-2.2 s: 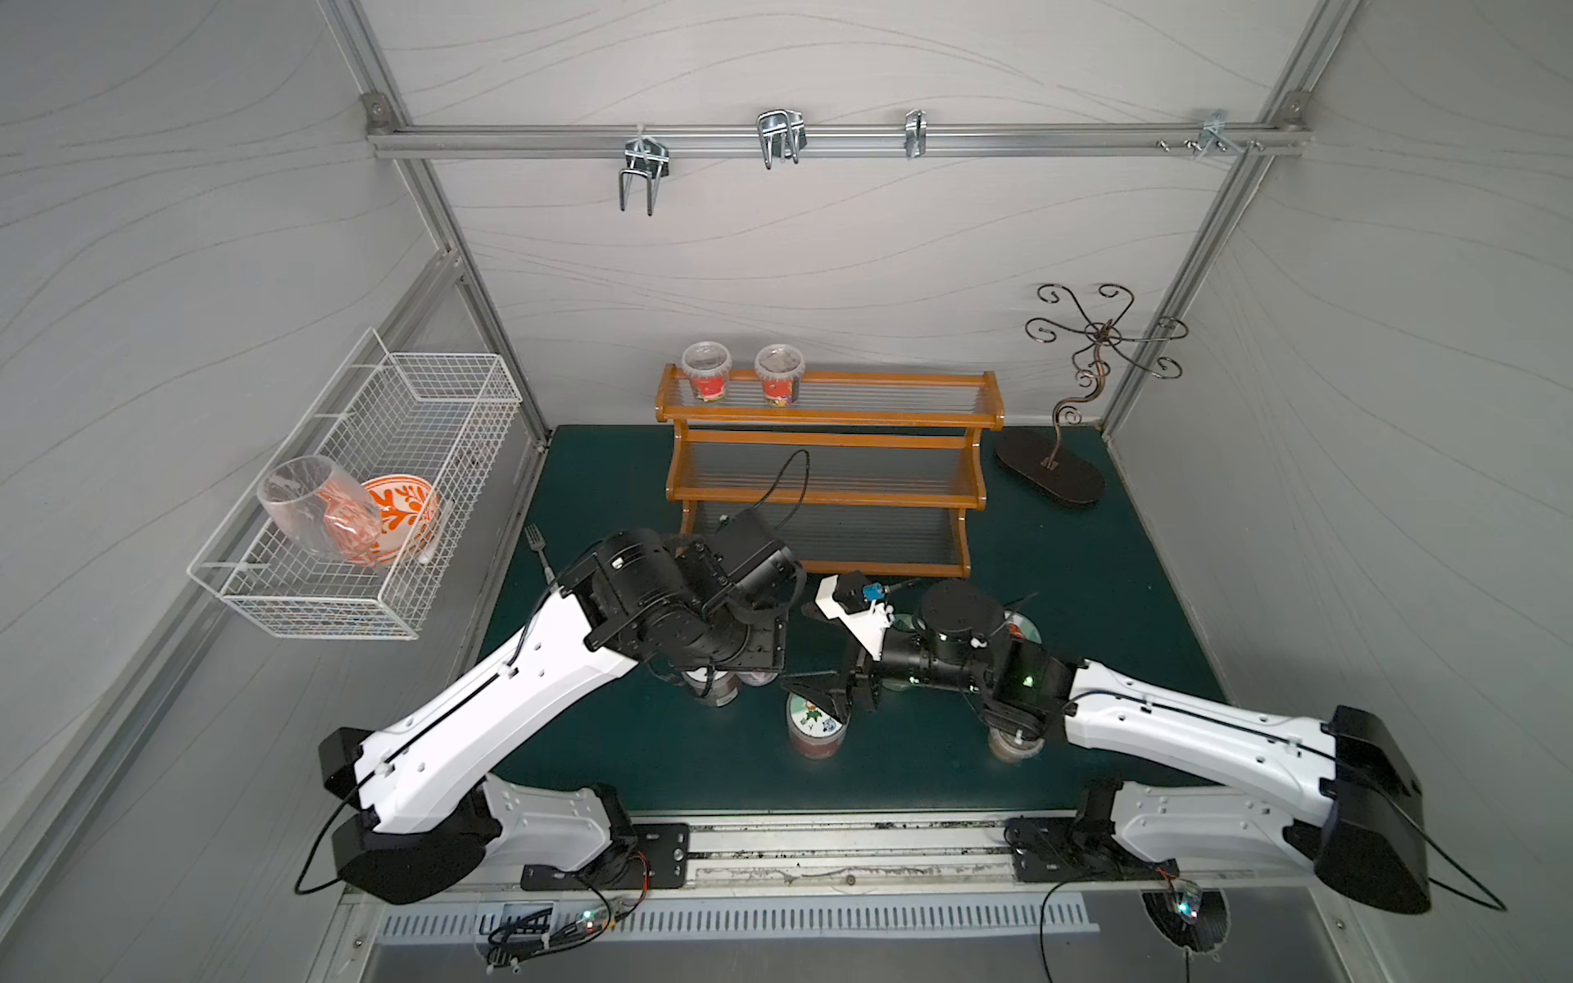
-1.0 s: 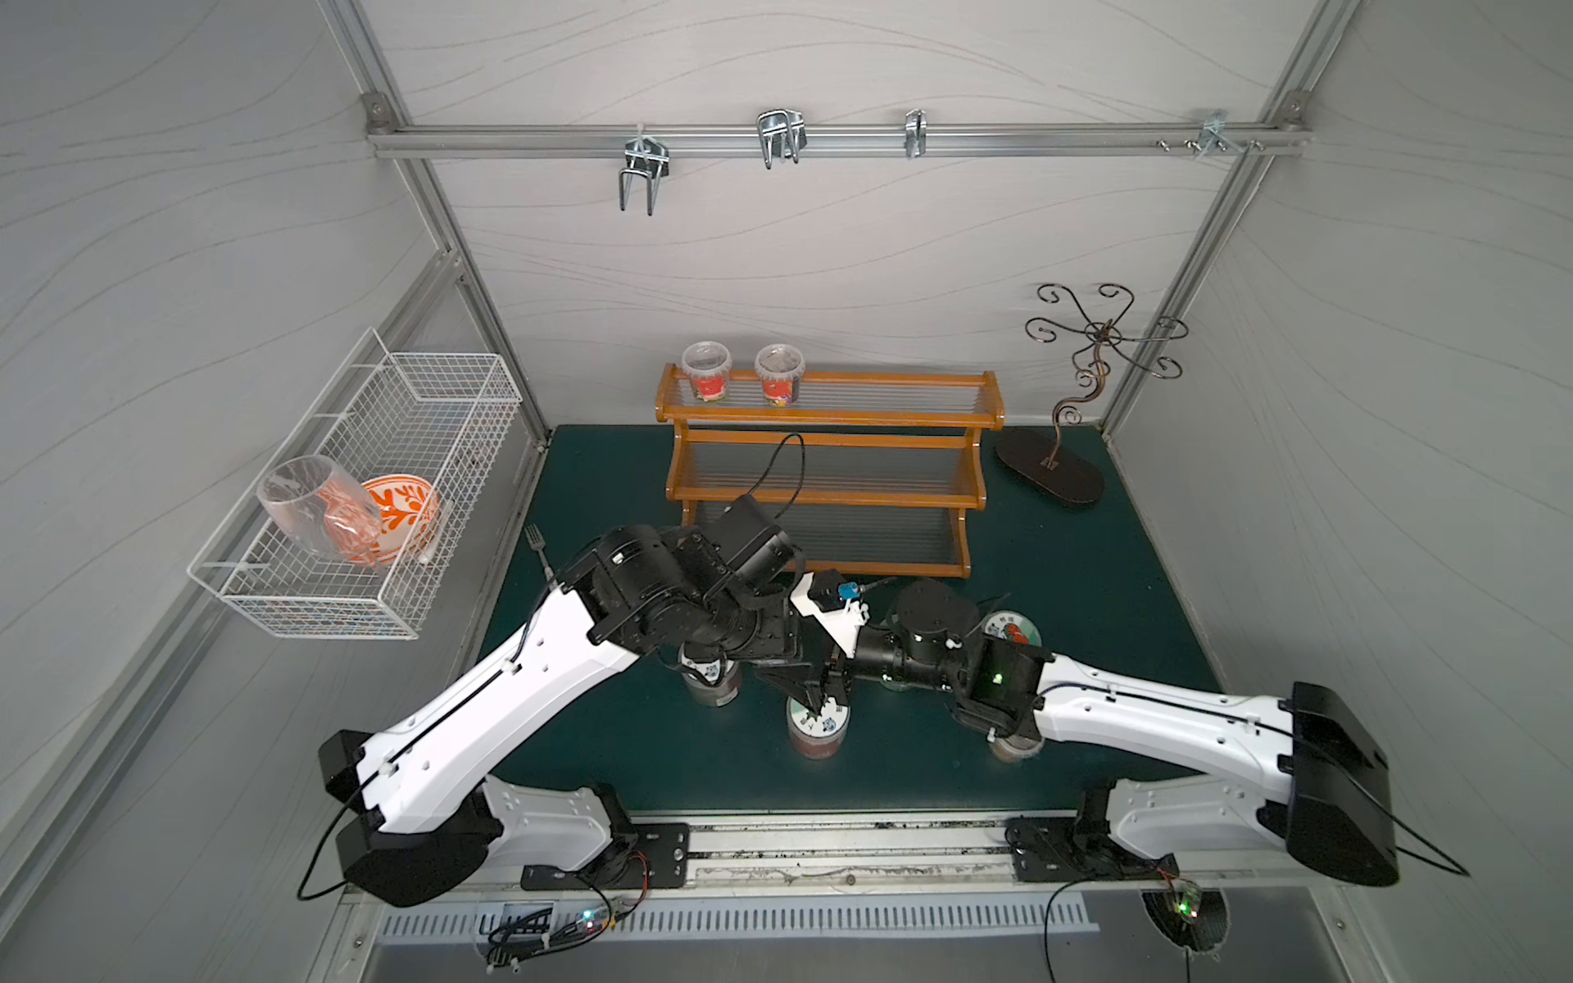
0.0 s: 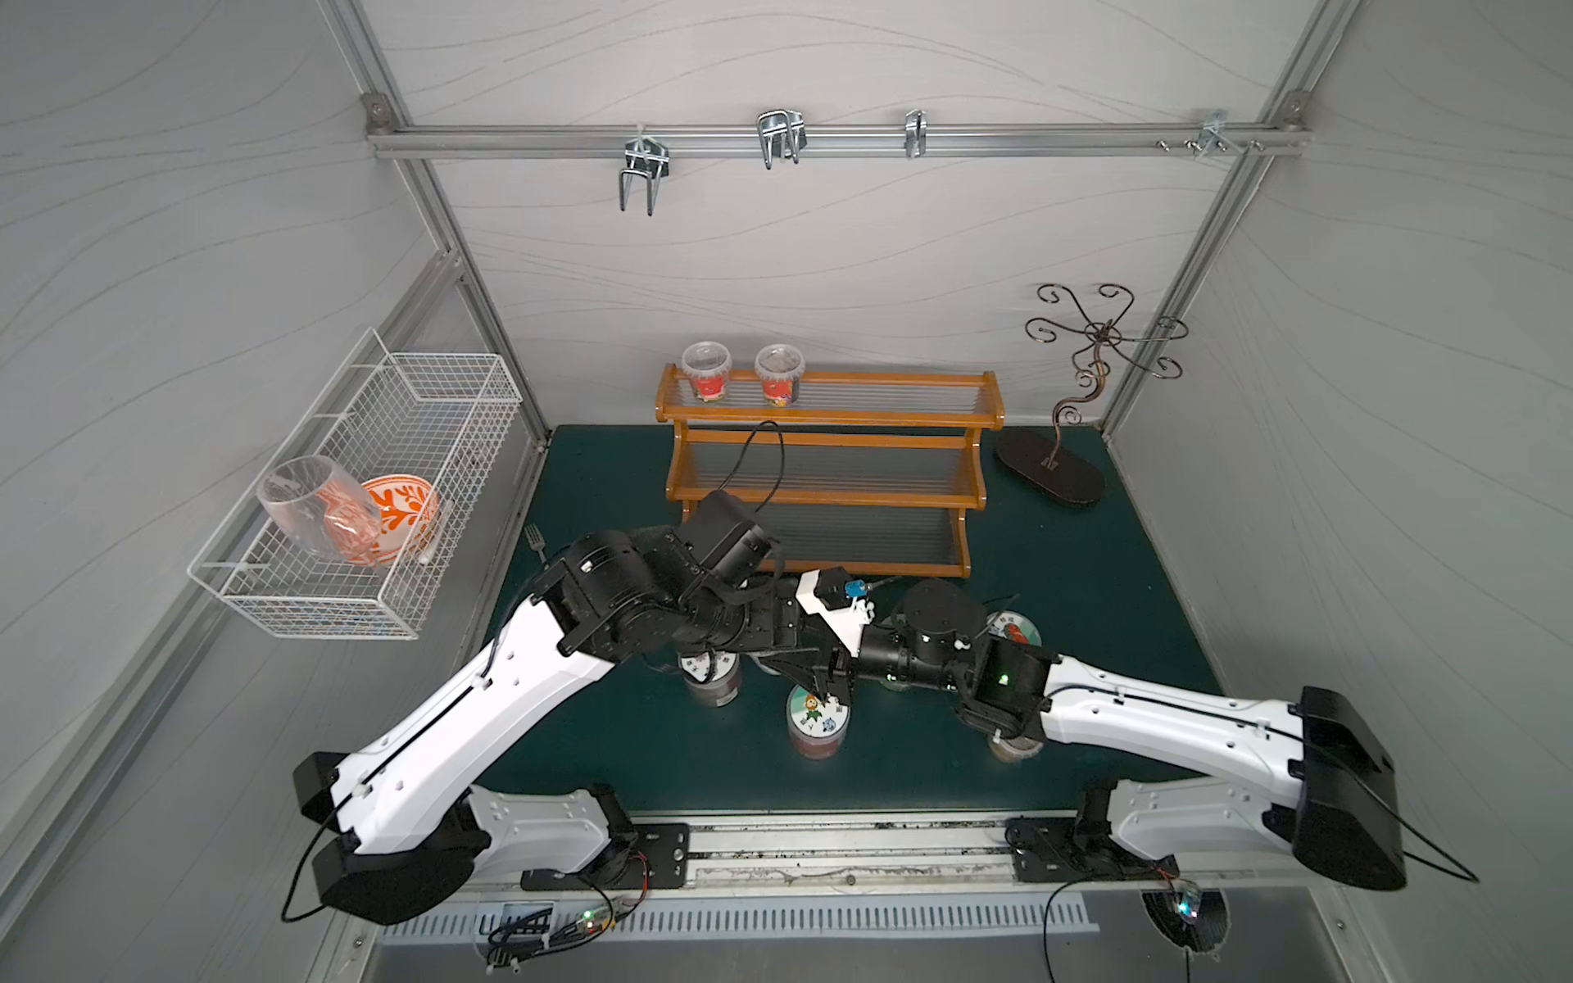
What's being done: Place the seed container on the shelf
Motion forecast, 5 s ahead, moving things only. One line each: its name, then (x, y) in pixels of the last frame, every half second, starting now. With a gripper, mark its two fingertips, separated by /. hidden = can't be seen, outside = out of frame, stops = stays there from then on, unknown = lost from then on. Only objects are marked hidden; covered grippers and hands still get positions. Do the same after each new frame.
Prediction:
clear cup with purple seeds: (772, 639) (794, 602) (850, 479) (847, 426) (843, 393) (845, 380) stops
left gripper: (786, 661)/(782, 592) (740, 622)/(742, 563) (696, 639)/(698, 575) (689, 644)/(691, 578) (684, 646)/(687, 580) (686, 645)/(688, 579) (693, 641)/(693, 578) (695, 641)/(695, 578) (696, 641)/(696, 578) (702, 646)/(702, 580) (735, 661)/(738, 596)
right gripper: (755, 656)/(772, 617) (782, 624)/(811, 595) (831, 499)/(868, 472) (827, 440)/(868, 423) (823, 405)/(865, 393) (825, 391)/(867, 381) (836, 381)/(877, 374) (831, 384)/(876, 377) (828, 391)/(880, 381) (841, 409)/(894, 396) (881, 442)/(930, 433)

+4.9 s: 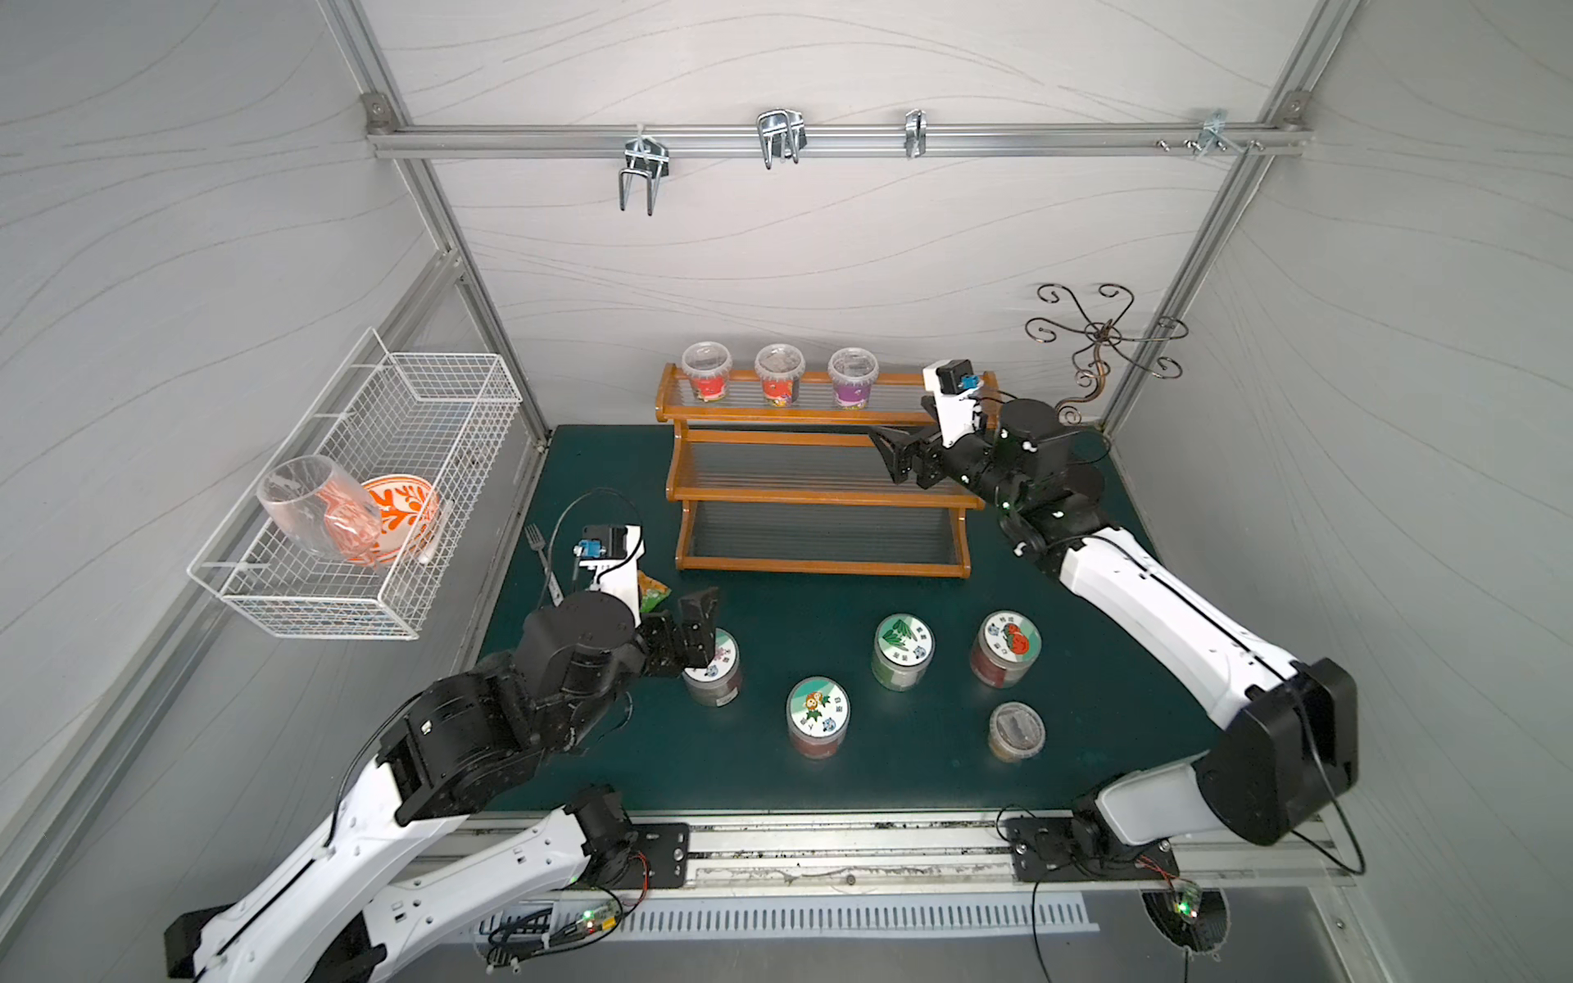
left gripper: (718, 656)/(720, 590) (806, 681)/(809, 622) (917, 754)/(936, 695) (1011, 783)/(1033, 728) (1036, 785)/(1056, 731) (1025, 768)/(1045, 718) (1013, 757)/(1032, 710) (1013, 757)/(1032, 710) (1013, 757)/(1032, 710) (1007, 755)/(1024, 706) (946, 709)/(960, 658)
right gripper: (870, 433)/(919, 425) (927, 479)/(973, 464) (988, 536)/(1015, 516) (1037, 556)/(1064, 528) (1055, 560)/(1080, 533) (1053, 560)/(1079, 533) (1052, 560)/(1079, 533) (1048, 562)/(1075, 537) (1047, 563)/(1074, 538) (1043, 567)/(1070, 544) (1020, 572)/(1061, 555)

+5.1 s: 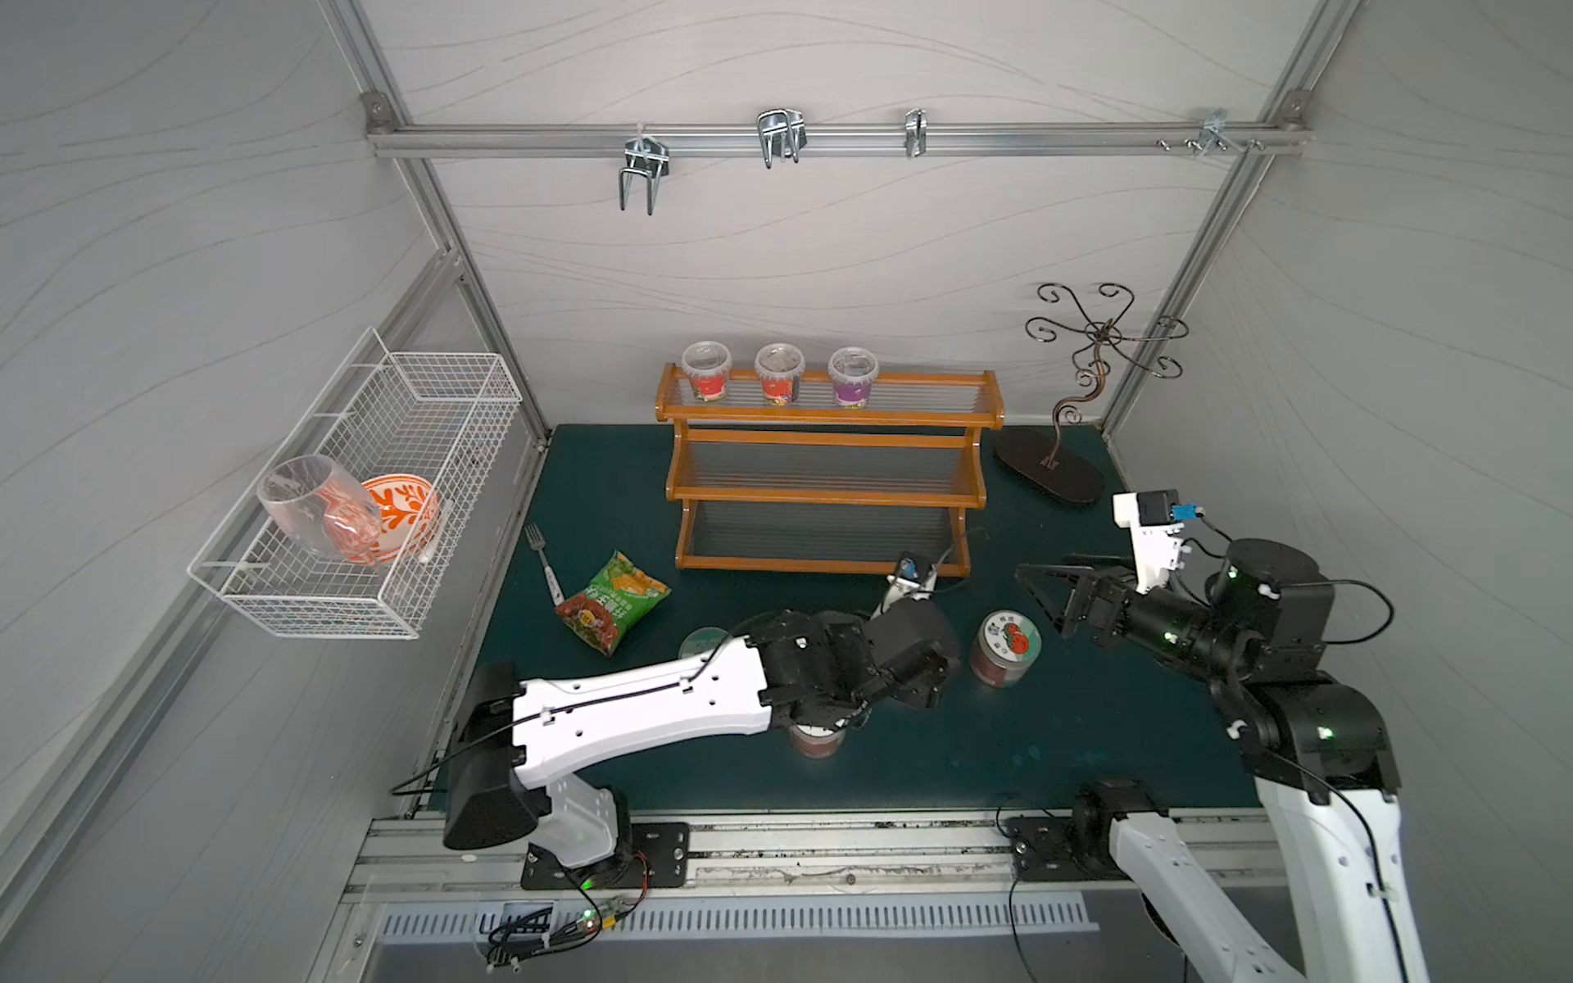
clear cup with yellow seeds: hidden hidden hidden hidden hidden hidden (811, 627) (853, 557) (906, 470) (931, 407) (940, 380)
left gripper: (932, 698)/(944, 646) (848, 661)/(852, 609) (818, 661)/(821, 609) (816, 662)/(820, 607) (814, 663)/(819, 605) (815, 663)/(817, 603) (816, 661)/(816, 600) (784, 666)/(791, 601) (744, 671)/(760, 602) (722, 679)/(741, 607) (718, 680)/(738, 609)
right gripper: (1015, 573)/(1059, 558) (947, 627)/(972, 580) (874, 676)/(891, 602) (842, 676)/(860, 603) (810, 676)/(829, 604) (803, 668)/(824, 608) (802, 658)/(826, 613) (838, 581)/(870, 550) (884, 487)/(926, 470) (907, 418)/(956, 409) (918, 387)/(965, 382)

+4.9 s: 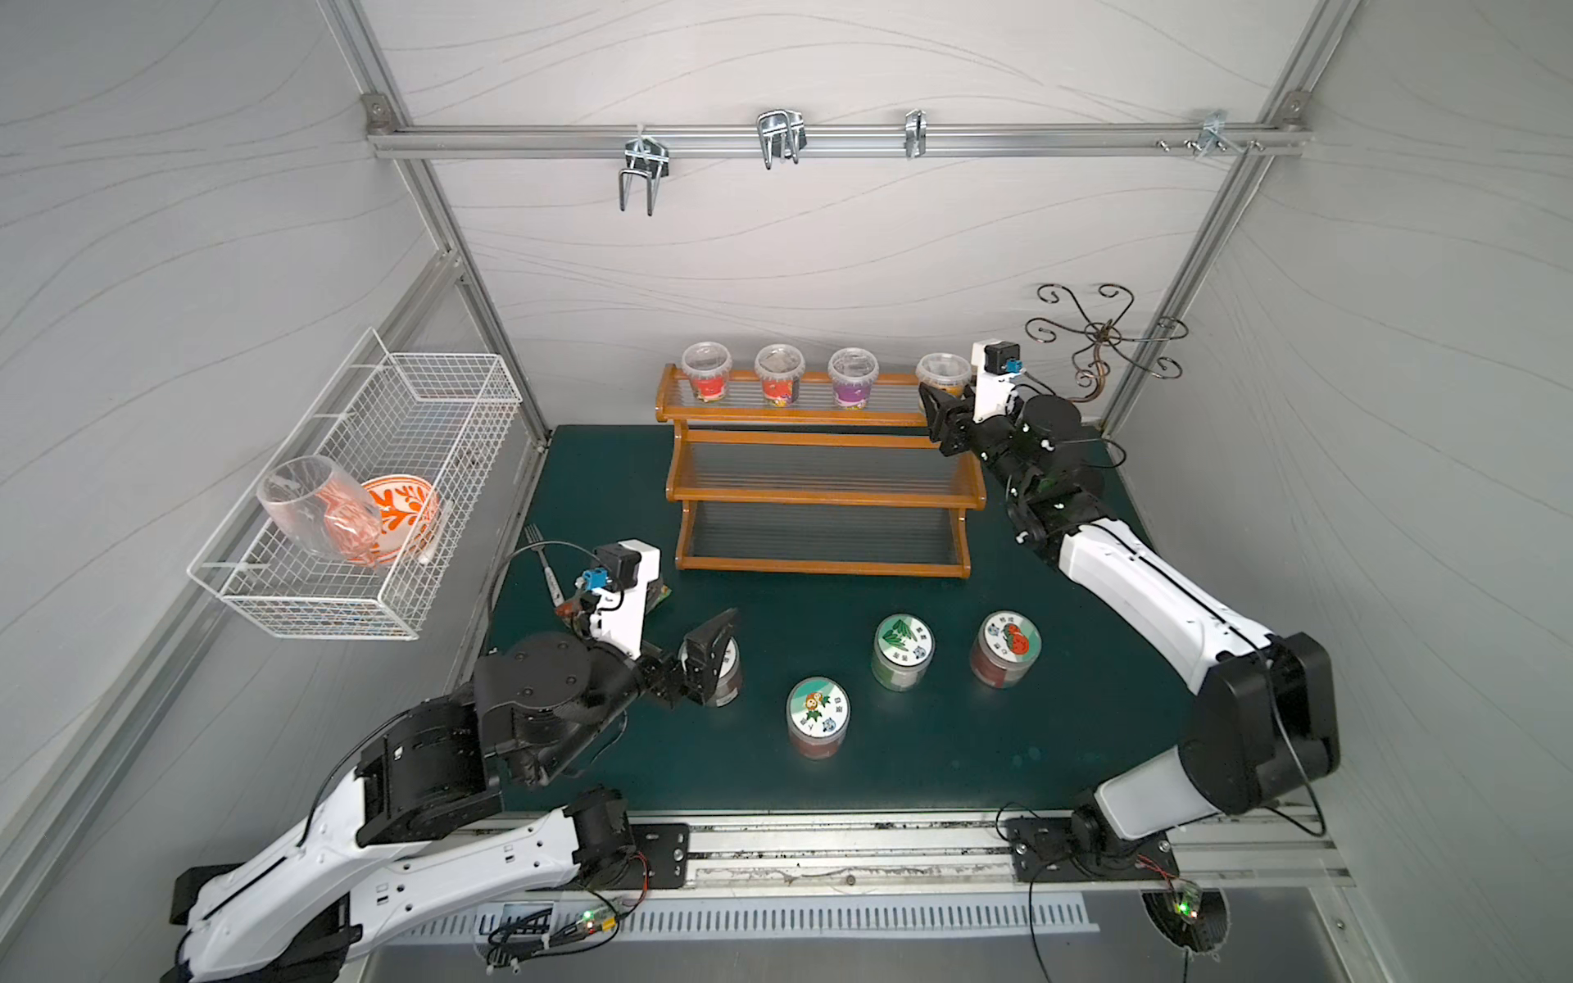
left gripper: (718, 681)/(737, 609) (720, 678)/(740, 605) (720, 676)/(740, 602) (720, 676)/(740, 602) (720, 676)/(740, 602) (724, 680)/(742, 606) (713, 689)/(726, 614) (658, 703)/(673, 627) (629, 717)/(643, 641) stops
right gripper: (919, 388)/(966, 383) (909, 378)/(956, 376) (904, 381)/(951, 378) (895, 387)/(956, 382) (903, 399)/(963, 392) (936, 420)/(987, 417) (913, 484)/(959, 469) (795, 602)/(835, 568) (724, 665)/(758, 619) (690, 685)/(726, 637) (684, 681)/(723, 636)

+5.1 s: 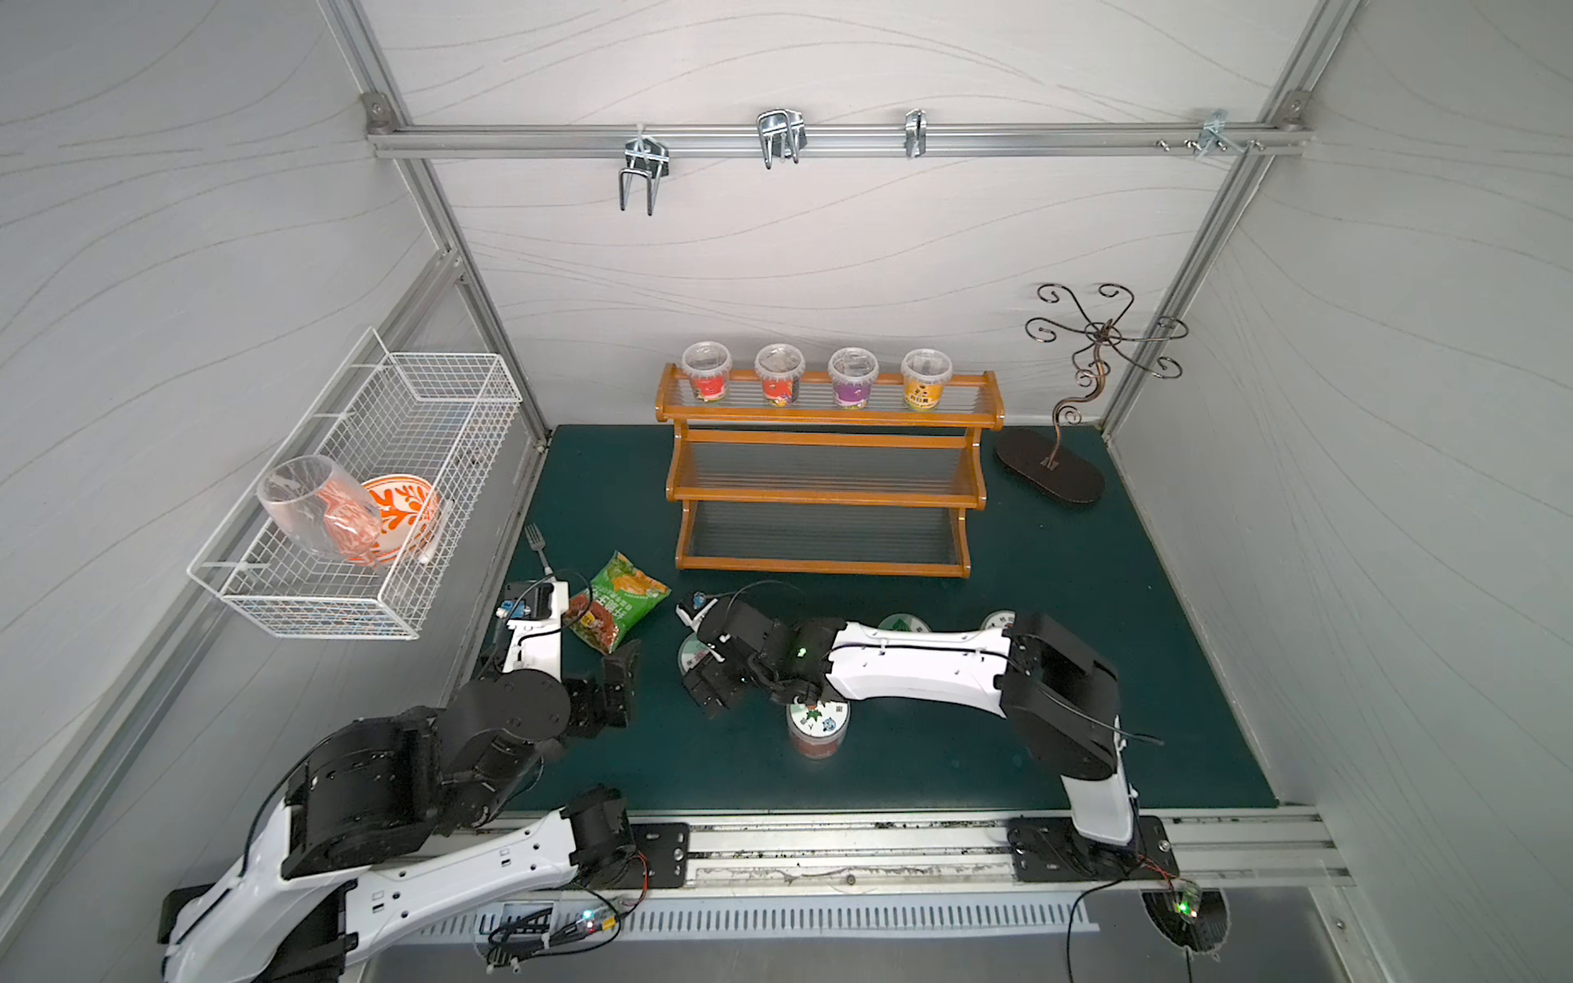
seed jar with pink flower lid: (710, 668) (710, 668) (725, 659) (784, 544) (802, 526) (811, 565) (806, 580) (801, 592) (802, 593) (800, 587) (771, 534)
left gripper: (627, 720)/(641, 639) (622, 720)/(637, 639) (632, 727)/(651, 646) (692, 740)/(731, 659) (751, 726)/(789, 648) (796, 715)/(828, 646) (811, 676)/(802, 615) (824, 641)/(781, 589) (827, 630)/(780, 588) (826, 620)/(777, 583) (801, 561)/(744, 536)
right gripper: (683, 681)/(723, 636) (686, 678)/(725, 639) (698, 673)/(740, 632) (760, 558)/(802, 518) (781, 536)/(825, 504) (796, 573)/(838, 538) (792, 590)/(833, 553) (789, 605)/(828, 565) (790, 603)/(831, 563) (799, 594)/(845, 554) (822, 576)/(865, 549)

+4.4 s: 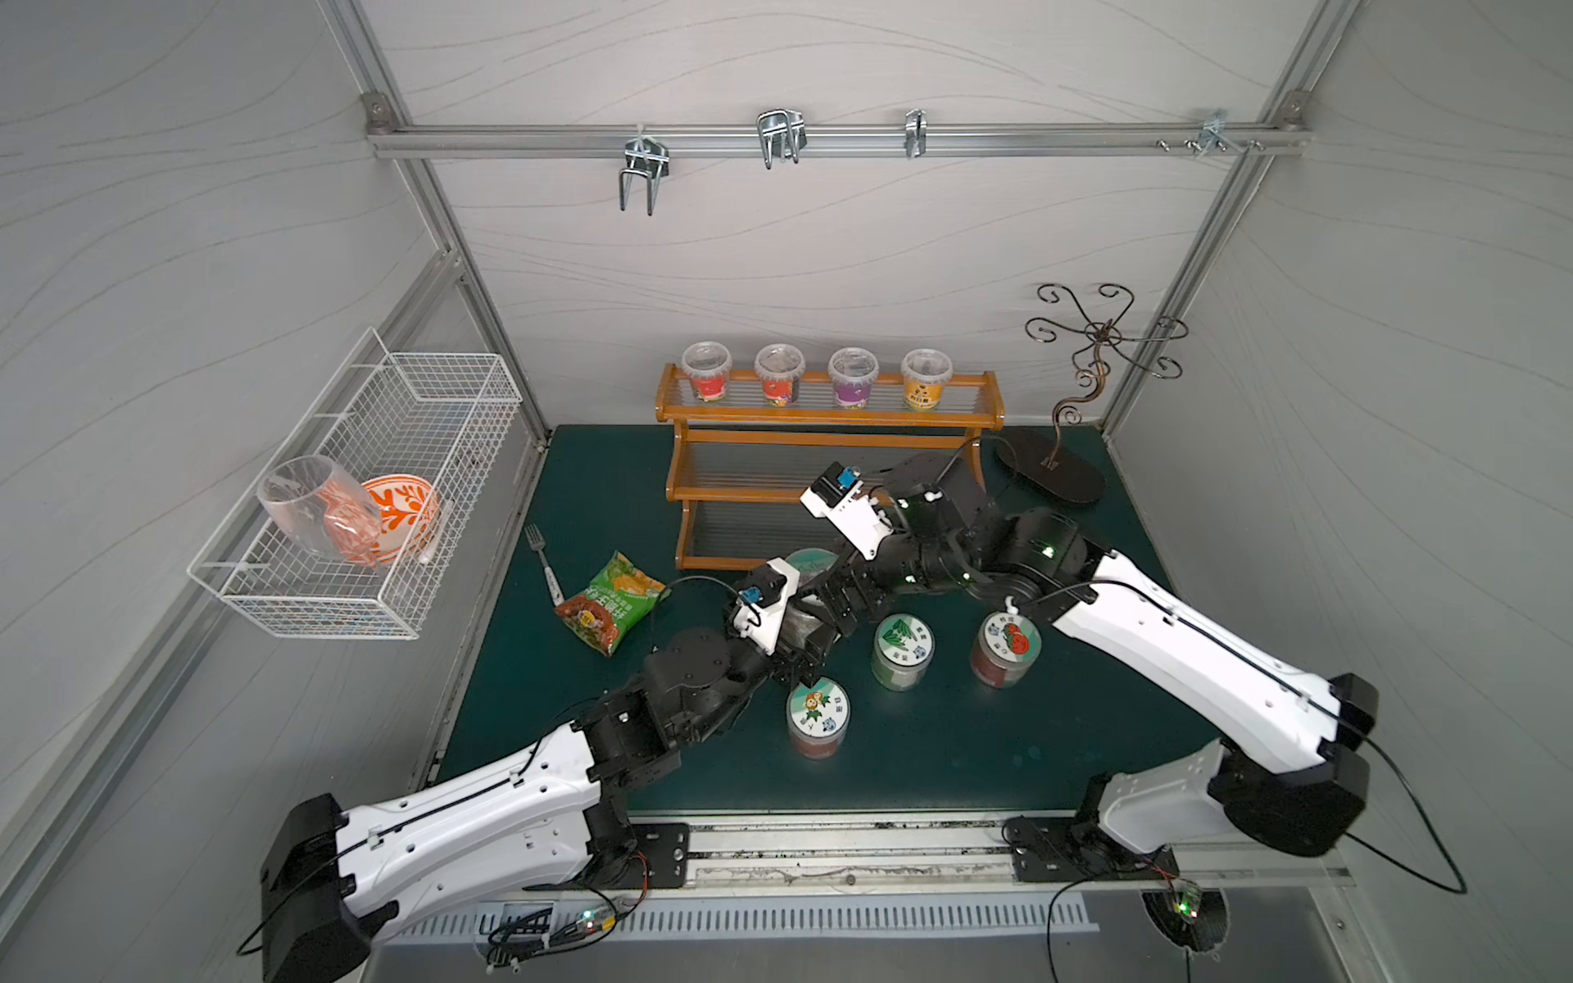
seed jar with pink flower lid: (806, 597) (777, 545) (748, 492) (735, 464) (730, 457) stops
left gripper: (831, 632)/(784, 592) (806, 572)/(751, 545) (782, 513)/(717, 498) (769, 484)/(703, 472) (762, 472)/(697, 463) (760, 465)/(685, 457) (753, 467)/(665, 461) (728, 486)/(656, 482) (718, 582)/(693, 546) (702, 648)/(707, 593) (698, 654)/(705, 597)
right gripper: (794, 597)/(841, 555) (817, 579)/(861, 550) (841, 561)/(881, 544) (841, 558)/(880, 543) (839, 558)/(878, 543) (839, 558)/(877, 543) (845, 556)/(883, 540) (856, 564)/(898, 544) (871, 617)/(918, 597) (872, 656)/(926, 637) (868, 656)/(924, 639)

